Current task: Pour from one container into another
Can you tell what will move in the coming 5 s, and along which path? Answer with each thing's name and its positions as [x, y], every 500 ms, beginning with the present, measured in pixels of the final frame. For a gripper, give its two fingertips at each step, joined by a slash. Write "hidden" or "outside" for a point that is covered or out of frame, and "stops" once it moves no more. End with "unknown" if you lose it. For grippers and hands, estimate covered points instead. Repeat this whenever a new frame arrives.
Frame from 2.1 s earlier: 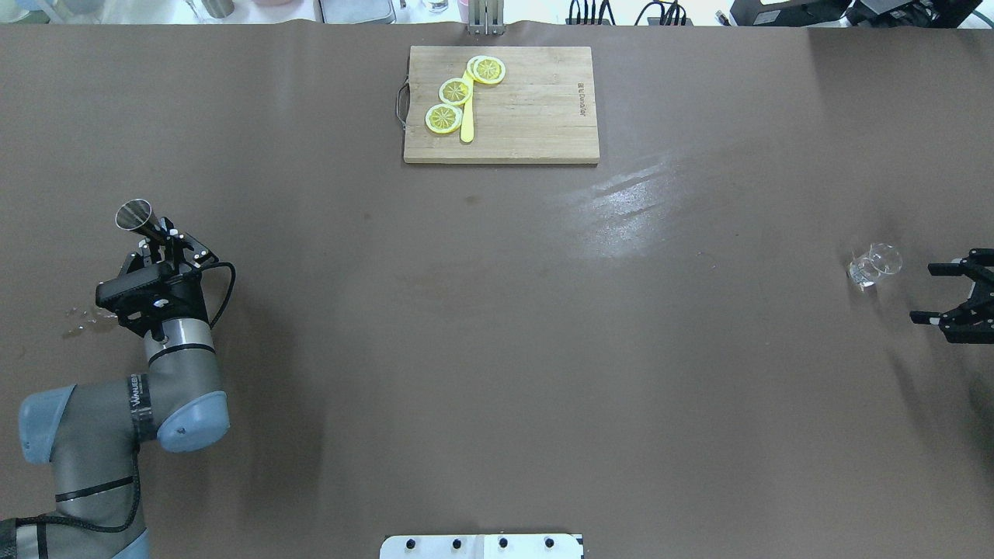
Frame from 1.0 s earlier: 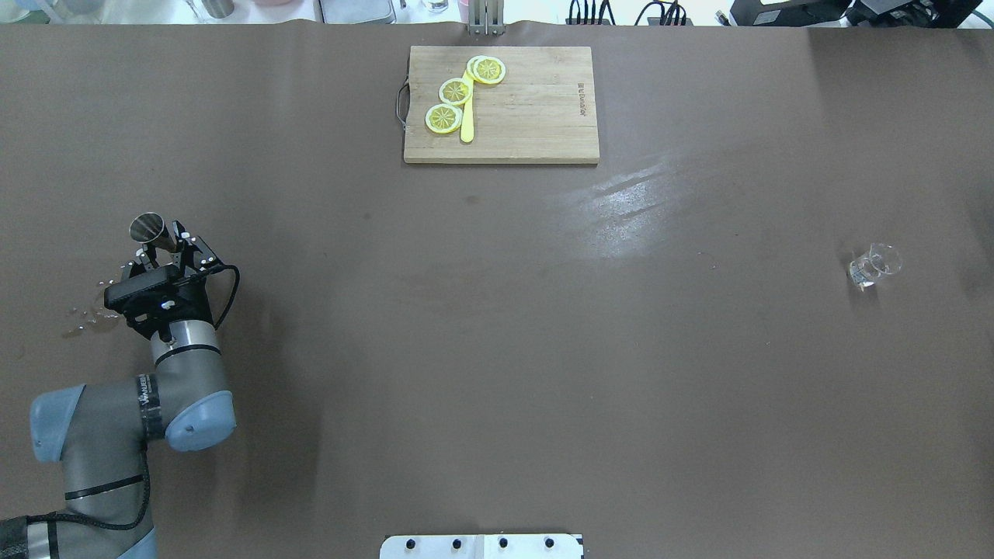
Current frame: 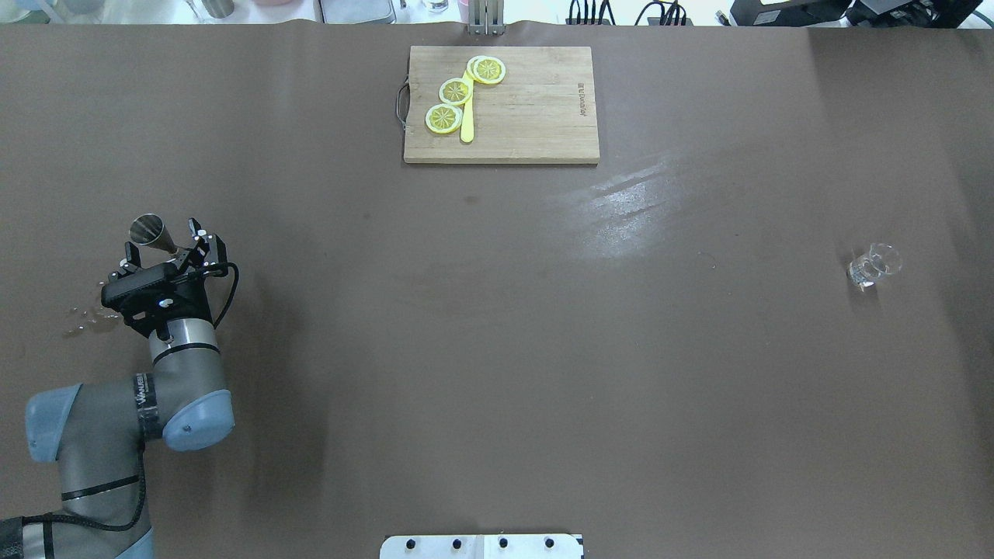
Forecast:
robot's left gripper: [135, 243]/[193, 222] [117, 239]/[177, 218] [87, 233]/[152, 212] [83, 222]/[153, 202] [84, 206]/[161, 192] [146, 206]/[221, 204] [213, 204]/[280, 224] [157, 165]/[218, 199] outside/[48, 182] outside outside

